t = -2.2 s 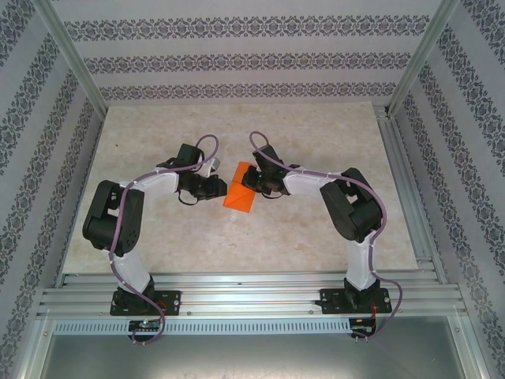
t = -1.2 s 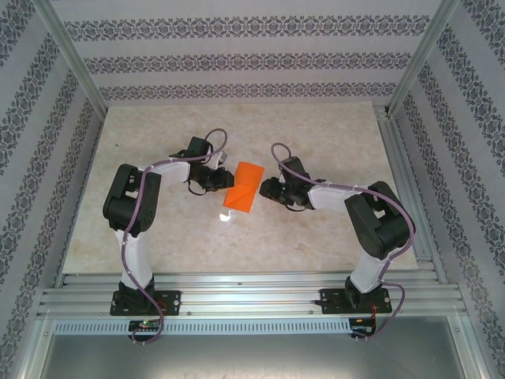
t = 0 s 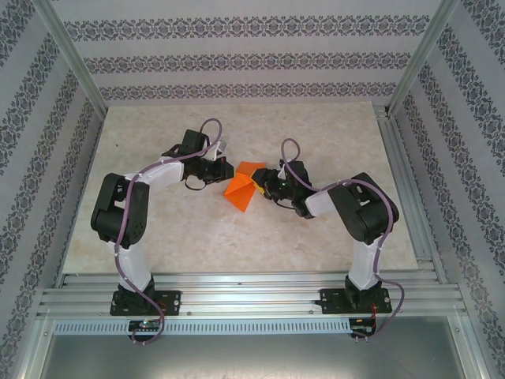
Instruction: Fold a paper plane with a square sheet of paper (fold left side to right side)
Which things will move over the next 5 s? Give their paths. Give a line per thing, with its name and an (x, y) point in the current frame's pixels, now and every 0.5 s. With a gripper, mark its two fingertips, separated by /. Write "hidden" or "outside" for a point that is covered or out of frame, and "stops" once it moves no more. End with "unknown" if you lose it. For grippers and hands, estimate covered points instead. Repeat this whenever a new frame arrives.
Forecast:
orange paper sheet: (245, 185) (245, 183) (245, 170) (242, 158) (240, 158) (239, 155) (242, 158) (248, 165) (249, 171) (253, 169) (255, 163)
robot's left gripper: (235, 176)/(236, 176) (232, 177)/(236, 175) (209, 169)/(223, 160) (221, 173)/(229, 161) (229, 174)/(234, 167) (231, 170)/(232, 170) (234, 176)/(234, 176) (234, 182)/(234, 183) (237, 183)/(237, 183) (236, 177)/(242, 188) (185, 162)/(214, 174)
robot's right gripper: (250, 177)/(254, 184) (249, 177)/(249, 177) (250, 157)/(250, 157) (244, 154)/(244, 154) (244, 153)/(244, 153) (245, 152)/(245, 153) (288, 153)/(298, 163) (290, 149)/(297, 165) (265, 155)/(273, 169) (265, 164)/(265, 164) (281, 149)/(281, 149)

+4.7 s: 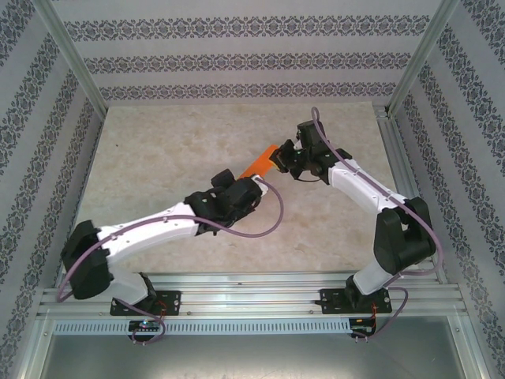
orange paper sheet: (256, 167) (253, 161) (250, 156) (247, 156) (246, 177) (239, 194) (236, 197) stops
robot's left gripper: (229, 178)/(243, 200) (188, 162)/(211, 166) (213, 169)/(223, 167) (221, 174)/(224, 173) (226, 186)/(226, 186) (222, 213)/(223, 213) (223, 205)/(223, 205) (224, 208)/(224, 208) (225, 208)/(225, 208) (215, 207)/(224, 198) (230, 176)/(234, 172)
robot's right gripper: (269, 161)/(269, 161) (276, 148)/(276, 148) (262, 149)/(262, 149) (259, 146)/(259, 146) (262, 152)/(269, 156) (259, 180)/(271, 181) (234, 219)/(243, 211) (225, 228)/(233, 214) (230, 222)/(235, 213) (232, 212)/(233, 211) (236, 217)/(237, 216)

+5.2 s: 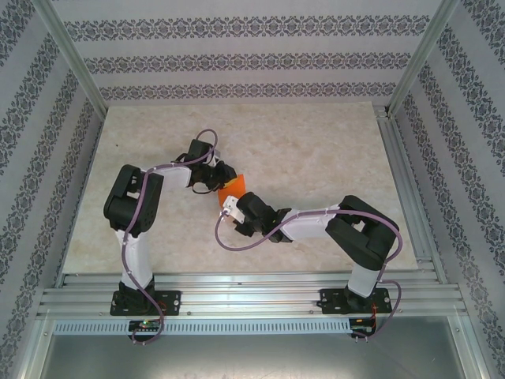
robot's right gripper: (236, 218)/(238, 216) (234, 219)/(237, 214) (226, 213)/(230, 207) (229, 216)/(230, 215) (234, 206)/(234, 206) (238, 207)/(238, 207) (241, 205)/(241, 205) (244, 206)/(244, 206) stops

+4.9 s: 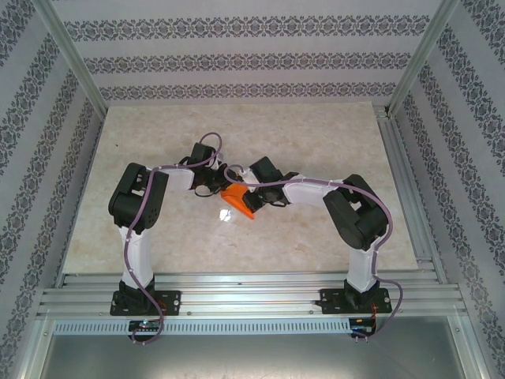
robot's left gripper: (236, 183)/(238, 182) (236, 183)/(238, 182) (229, 172)/(232, 170) (238, 191)/(239, 190) (239, 197)/(240, 197) stops
robot's right gripper: (245, 202)/(245, 202) (246, 204)/(246, 204) (246, 204)/(246, 204) (246, 204)/(246, 204) (245, 204)/(245, 204) (245, 204)/(245, 204) (250, 197)/(256, 194) (248, 200)/(250, 201) (241, 207)/(242, 207) (239, 209)/(240, 210) (240, 212)/(241, 212)

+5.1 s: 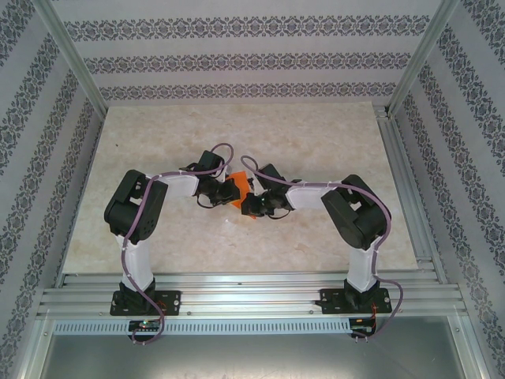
orange paper sheet: (238, 193) (238, 193) (238, 193) (238, 193) (238, 193) (238, 193) (238, 193) (238, 193) (238, 192) (224, 184) (220, 182)
robot's left gripper: (238, 200)/(239, 200) (239, 200)/(240, 200) (239, 200)/(240, 200) (239, 200)/(240, 199) (239, 193)/(240, 193) (244, 207)/(244, 207) (243, 208)/(243, 208) (238, 202)/(238, 201) (229, 195)/(230, 195) (210, 183)/(212, 182) (214, 186)/(216, 185)
robot's right gripper: (242, 213)/(243, 213) (252, 220)/(253, 220) (243, 205)/(245, 205) (247, 216)/(248, 217) (247, 216)/(248, 217) (247, 216)/(248, 217) (247, 216)/(248, 217) (247, 217)/(248, 217) (247, 217)/(248, 217) (247, 216)/(248, 216) (228, 189)/(232, 189)

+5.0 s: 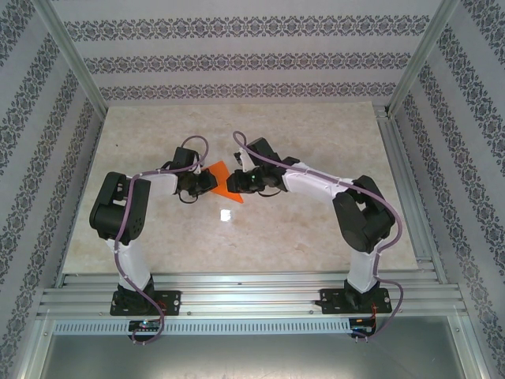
orange paper sheet: (220, 182) (221, 182) (223, 182) (233, 197) (236, 201) stops
robot's left gripper: (214, 186)/(216, 185) (200, 167)/(209, 163) (192, 186)/(202, 181) (199, 191)/(209, 185) (209, 206)/(217, 198) (217, 204)/(225, 196) (222, 202)/(228, 195) (227, 198)/(228, 197) stops
robot's right gripper: (228, 189)/(232, 189) (225, 181)/(235, 180) (229, 189)/(229, 189) (240, 198)/(240, 198) (246, 204)/(252, 203) (249, 206)/(254, 205) (252, 205)/(256, 204) (253, 204)/(259, 203) (241, 205)/(251, 199) (239, 215)/(249, 209) (238, 213)/(247, 207)

